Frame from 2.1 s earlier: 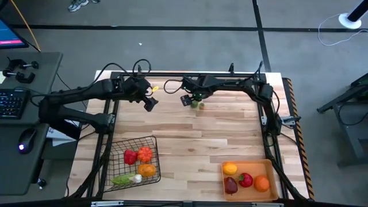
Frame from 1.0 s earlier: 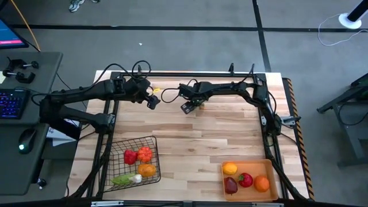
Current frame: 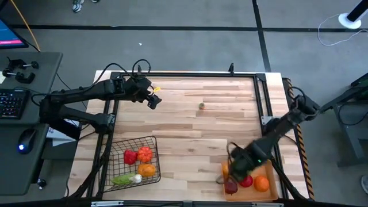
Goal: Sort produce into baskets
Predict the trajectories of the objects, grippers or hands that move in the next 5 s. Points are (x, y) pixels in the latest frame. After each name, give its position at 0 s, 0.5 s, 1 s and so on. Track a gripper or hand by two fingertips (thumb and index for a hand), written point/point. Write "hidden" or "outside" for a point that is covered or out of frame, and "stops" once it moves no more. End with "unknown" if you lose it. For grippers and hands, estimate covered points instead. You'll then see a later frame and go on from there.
robot's left gripper: (151, 93)/(161, 100) (152, 92)/(162, 99) (152, 93)/(162, 100) (152, 93)/(162, 100) (152, 93)/(162, 100) (152, 93)/(162, 100) (152, 93)/(162, 100) (152, 93)/(162, 100) (152, 93)/(162, 99) (153, 95)/(164, 101) (155, 99)/(164, 105)
robot's right gripper: (242, 174)/(248, 168) (248, 177)/(256, 173) (246, 178)/(258, 171) (221, 146)/(234, 143) (201, 118)/(214, 113) (200, 112)/(213, 110) (199, 113)/(212, 112) (196, 108)/(209, 107) (196, 108)/(208, 106) (200, 107)/(206, 105) (196, 103)/(199, 102)

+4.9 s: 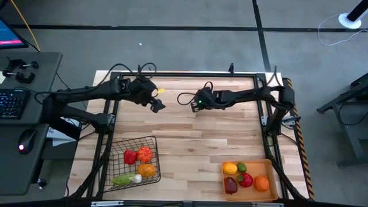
small green-topped strawberry: hidden hidden (154, 141) (149, 145) (149, 144) hidden hidden hidden hidden hidden (252, 170)
robot's left gripper: (155, 100)/(165, 106) (148, 79)/(155, 85) (150, 80)/(158, 85) (154, 88)/(161, 95) (154, 87)/(161, 95) (152, 89)/(159, 97) (151, 88)/(159, 96) (151, 88)/(159, 96) (152, 90)/(159, 98) (159, 86)/(163, 97) (163, 101)/(160, 108)
robot's right gripper: (199, 104)/(202, 103) (171, 123)/(172, 120) (153, 145)/(152, 140) (147, 149)/(147, 145) (150, 150)/(149, 145) (185, 135)/(184, 130) (216, 138)/(216, 133) (252, 166)/(256, 163) (256, 170)/(262, 167) (245, 166)/(257, 159) (224, 138)/(235, 131)

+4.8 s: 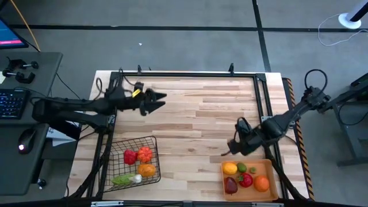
robot's left gripper: (167, 94)/(166, 102) (156, 104)/(153, 111) (150, 113)/(150, 114) (148, 118)/(148, 118) (149, 119)/(149, 119) (149, 119)/(149, 119) (149, 119)/(149, 119) (143, 116)/(143, 117) (139, 112)/(138, 112) (141, 120)/(141, 121) (145, 119)/(145, 120)
robot's right gripper: (230, 146)/(241, 141) (220, 125)/(228, 120) (221, 120)/(221, 120) (219, 128)/(219, 128) (212, 111)/(212, 111) (225, 112)/(225, 112) (227, 115)/(227, 115) (230, 114)/(230, 114) stops

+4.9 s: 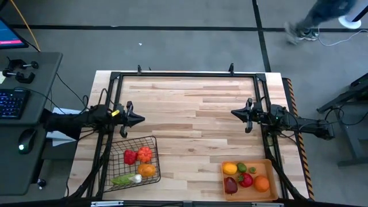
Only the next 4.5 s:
human hand: outside outside outside outside outside (2, 160)/(17, 151) (11, 141)/(29, 131) (14, 141)/(26, 127) stops

